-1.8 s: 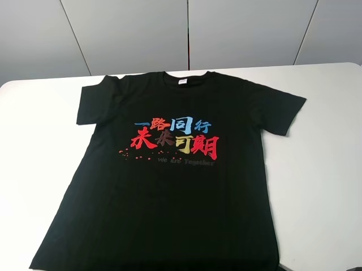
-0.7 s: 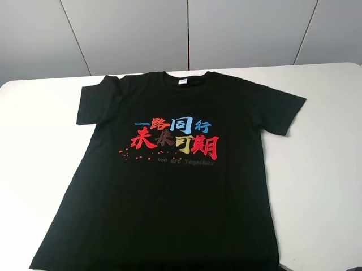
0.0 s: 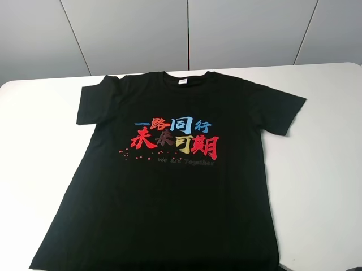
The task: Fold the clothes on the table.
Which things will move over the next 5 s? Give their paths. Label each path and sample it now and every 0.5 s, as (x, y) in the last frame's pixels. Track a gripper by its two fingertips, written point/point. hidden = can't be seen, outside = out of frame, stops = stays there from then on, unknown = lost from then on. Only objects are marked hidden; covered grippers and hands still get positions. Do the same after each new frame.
left gripper: outside outside outside (86, 53)/(90, 49) (105, 113)/(110, 110) (104, 137)/(108, 133) (97, 144)/(100, 139) (94, 143)/(97, 139) (91, 151)/(80, 146) (91, 152)/(77, 148) (91, 152)/(77, 148)
right gripper: outside outside outside (261, 104)/(257, 101) (257, 132)/(253, 129) (250, 140)/(246, 137) (252, 142)/(248, 140) (259, 142)/(255, 140) (259, 144)/(255, 141) (258, 144)/(254, 142) (256, 146)/(252, 143)

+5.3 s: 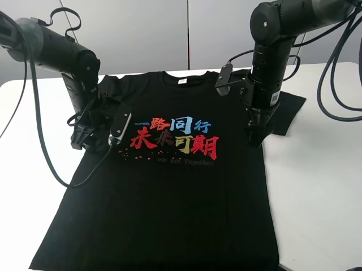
left gripper: (90, 152)/(77, 148) (90, 154)/(76, 148) (93, 154)/(79, 150) (93, 149)/(78, 150) (93, 149)/(78, 150) (93, 149)/(78, 150) (93, 149)/(78, 150) (93, 149)/(78, 150) (93, 149)/(78, 151) (85, 151)/(78, 151) (81, 151)/(78, 151)
right gripper: (255, 147)/(251, 143) (255, 147)/(251, 143) (255, 147)/(251, 143) (253, 147)/(249, 144) (255, 150)/(263, 137) (246, 157)/(262, 144) (248, 161)/(264, 150) (247, 161)/(263, 151) (246, 161)/(262, 151) (250, 156)/(257, 152) (252, 153)/(256, 152)

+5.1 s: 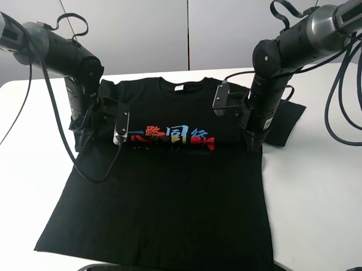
black printed T-shirt: (171, 173) (182, 119) (175, 54) (156, 142) (154, 141) (151, 137) (152, 128) (155, 122) stops
left gripper: (81, 151)/(78, 151) (97, 97)/(93, 96) (82, 45)/(78, 43) (58, 185)/(54, 184) (62, 152)/(58, 151) (75, 138)/(71, 137) (76, 132)/(72, 131) (78, 129)/(74, 128) (85, 128)/(83, 125) (78, 131)/(84, 121) (72, 132)/(81, 126)
right gripper: (252, 153)/(256, 151) (252, 83)/(256, 81) (250, 43)/(253, 41) (248, 153)/(252, 151) (239, 129)/(243, 128) (229, 124)/(233, 122) (229, 118)/(233, 116) (230, 112)/(234, 110) (227, 107)/(228, 103) (229, 92)/(221, 80) (238, 91)/(234, 78)

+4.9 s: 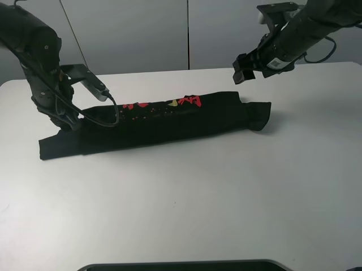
black printed T-shirt: (157, 124) (156, 123) (181, 121) (225, 116) (228, 110) (199, 117) (193, 120) (192, 121) (191, 121) (191, 121) (188, 121)
left gripper: (74, 129)/(79, 125) (71, 134)/(83, 128) (71, 134)/(83, 128) (70, 134)/(83, 128) (69, 129)/(81, 123) (70, 122)/(82, 113) (70, 119)/(82, 109) (70, 119)/(82, 109) (68, 116)/(79, 106) (59, 98)/(68, 88) outside
right gripper: (238, 82)/(236, 68) (234, 107)/(229, 95) (255, 104)/(249, 92) (296, 89)/(289, 77) (275, 53)/(268, 39) (203, 87)/(194, 68) (177, 106)/(172, 86) (164, 105)/(167, 82) (181, 98)/(185, 77) (163, 118)/(169, 95) (121, 131)/(130, 112)

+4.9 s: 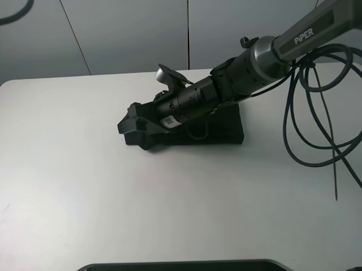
right gripper: (121, 132)/(130, 112) (118, 129)/(127, 109) (136, 96)/(155, 83) (180, 35)/(214, 37) outside outside outside outside outside outside outside

